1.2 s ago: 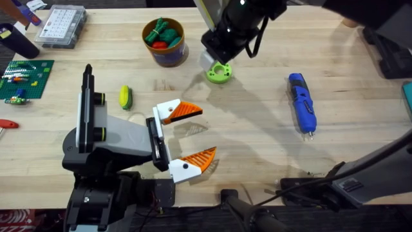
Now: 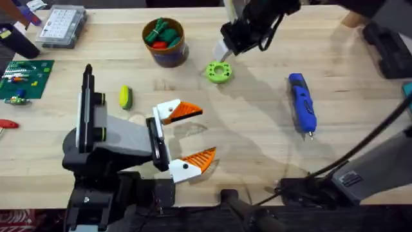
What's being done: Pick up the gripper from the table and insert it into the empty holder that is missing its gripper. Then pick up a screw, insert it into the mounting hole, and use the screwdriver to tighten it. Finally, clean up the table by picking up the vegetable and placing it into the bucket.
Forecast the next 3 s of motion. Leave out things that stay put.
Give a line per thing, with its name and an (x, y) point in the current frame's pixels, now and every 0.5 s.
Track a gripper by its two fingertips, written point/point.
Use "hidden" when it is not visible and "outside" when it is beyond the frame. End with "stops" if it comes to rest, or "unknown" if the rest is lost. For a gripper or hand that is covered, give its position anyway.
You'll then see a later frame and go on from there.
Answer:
right gripper: (219, 63)/(230, 57) (217, 73)/(229, 68) (217, 78)/(230, 74) (220, 78)/(229, 76) (223, 78)/(227, 78) (225, 77)/(229, 76) (227, 61)/(230, 61)

